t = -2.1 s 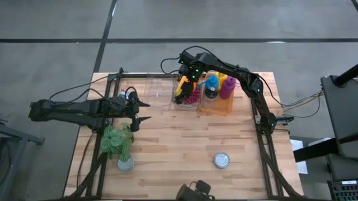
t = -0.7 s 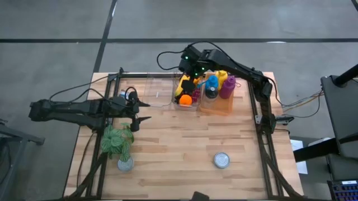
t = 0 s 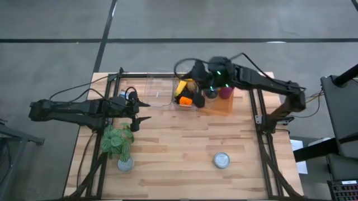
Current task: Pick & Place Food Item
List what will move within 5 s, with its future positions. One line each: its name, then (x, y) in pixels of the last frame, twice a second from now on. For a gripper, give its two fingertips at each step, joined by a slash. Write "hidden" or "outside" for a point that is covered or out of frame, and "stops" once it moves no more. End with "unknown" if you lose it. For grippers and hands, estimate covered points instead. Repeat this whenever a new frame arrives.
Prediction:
robot's right gripper: (180, 93)/(182, 78) (196, 105)/(198, 90) (210, 117)/(212, 101) (222, 120)/(222, 105) (232, 118)/(232, 104) stops

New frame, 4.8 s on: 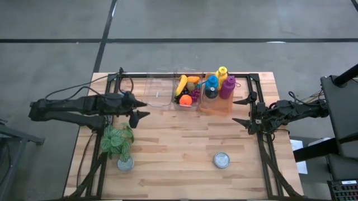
robot's left gripper: (147, 104)/(150, 113) (140, 102)/(147, 107) (127, 97)/(137, 93) (124, 96)/(132, 89) (125, 99)/(132, 92) (131, 95)/(139, 90) (131, 93)/(139, 87) (128, 96)/(135, 89) stops

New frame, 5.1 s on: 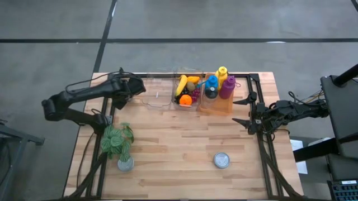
small can with blue and white label: hidden hidden hidden hidden hidden hidden hidden hidden (132, 89) (135, 83) (144, 80)
robot's left gripper: (126, 96)/(133, 86) (123, 102)/(129, 91) (122, 98)/(129, 88) (123, 98)/(129, 89) (123, 100)/(129, 91) (125, 98)/(128, 93) (128, 96)/(132, 92) (129, 95)/(133, 91) (130, 90)/(134, 87) (133, 82)/(137, 80) (143, 79)/(146, 78)

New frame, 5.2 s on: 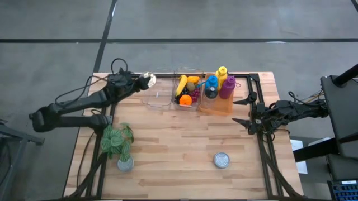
small can with blue and white label: (148, 80) (152, 85) (157, 90) (161, 94) (160, 97) stops
robot's left gripper: (147, 79)/(151, 78) (156, 81)/(161, 80) (158, 88)/(164, 87) (159, 93)/(164, 92) (156, 96)/(163, 95) (155, 98)/(162, 97) (155, 96)/(163, 96) (153, 94)/(164, 93) (155, 86)/(166, 88) (162, 99)/(171, 110) (163, 120)/(169, 134)

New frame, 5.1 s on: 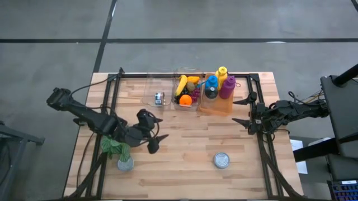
silver tin can: (126, 164) (126, 164) (126, 164) (126, 164) (126, 164) (131, 160) (147, 150) (158, 138) (163, 132) stops
robot's left gripper: (163, 119)/(169, 134) (157, 127)/(164, 138) (148, 152)/(160, 152) (132, 165)/(147, 164) (128, 168)/(142, 166) (133, 163)/(146, 161) (150, 150)/(162, 151) (160, 137)/(170, 141) (167, 131)/(175, 138) (173, 121)/(178, 131) (168, 122)/(173, 132)

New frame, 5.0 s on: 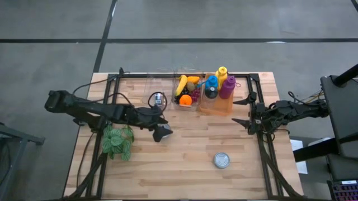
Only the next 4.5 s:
robot's left gripper: (168, 122)/(173, 132) (168, 123)/(173, 132) (168, 123)/(172, 132) (167, 123)/(172, 132) (168, 118)/(171, 130) (153, 119)/(162, 125) (144, 126)/(156, 129) (147, 128)/(159, 130) stops

